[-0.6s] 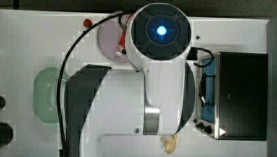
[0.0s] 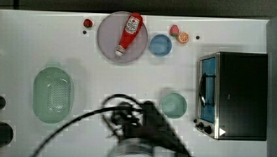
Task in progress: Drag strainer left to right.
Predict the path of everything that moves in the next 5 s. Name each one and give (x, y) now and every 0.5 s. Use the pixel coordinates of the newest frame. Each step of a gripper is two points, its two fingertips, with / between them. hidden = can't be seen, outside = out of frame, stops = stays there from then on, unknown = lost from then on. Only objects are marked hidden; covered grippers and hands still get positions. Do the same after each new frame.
green oval strainer: (53, 95) (53, 95) (53, 95) (53, 95) (55, 93) (61, 90) (67, 86) (81, 87) (98, 87) (117, 83) (133, 84)
gripper: (151, 142)/(129, 112) (86, 118)/(62, 98) (55, 125)/(40, 105) (60, 114)/(55, 94) (70, 116)/(69, 98) (76, 110)/(75, 92) (82, 106)/(82, 88) (92, 110)/(93, 93) (111, 105)/(112, 88) (132, 102)/(133, 84) (145, 104)/(146, 87)

